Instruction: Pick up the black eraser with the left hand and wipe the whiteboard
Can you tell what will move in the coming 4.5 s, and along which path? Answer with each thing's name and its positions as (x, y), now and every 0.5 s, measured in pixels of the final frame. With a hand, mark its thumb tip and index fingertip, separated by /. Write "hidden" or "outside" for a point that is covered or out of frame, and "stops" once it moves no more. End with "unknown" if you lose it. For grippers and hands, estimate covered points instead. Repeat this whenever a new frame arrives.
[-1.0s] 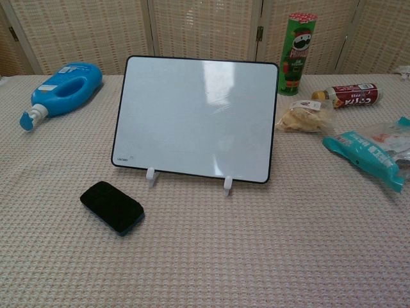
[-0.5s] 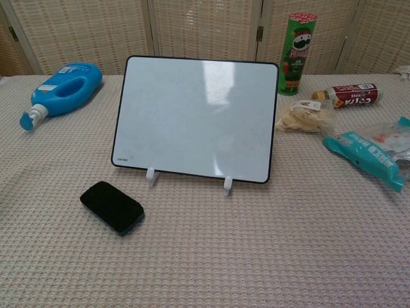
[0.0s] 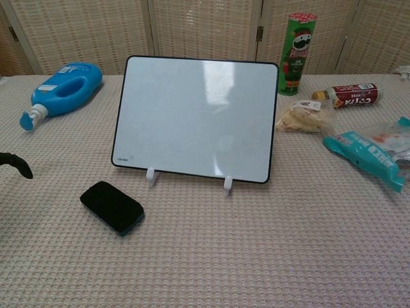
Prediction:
black whiteboard eraser: (112, 208) (112, 208) (112, 208) (112, 208) (109, 207) (115, 160) (151, 122) (183, 121) (191, 128) (192, 130)
left robot hand: (0, 216)/(31, 178) (33, 213)/(81, 173) (69, 219)/(114, 183) (86, 224)/(127, 194) (92, 222)/(125, 198) (106, 175)/(127, 149) (144, 137)/(158, 106) (175, 136)/(188, 106) (183, 143)/(196, 113) (186, 148)/(205, 103)

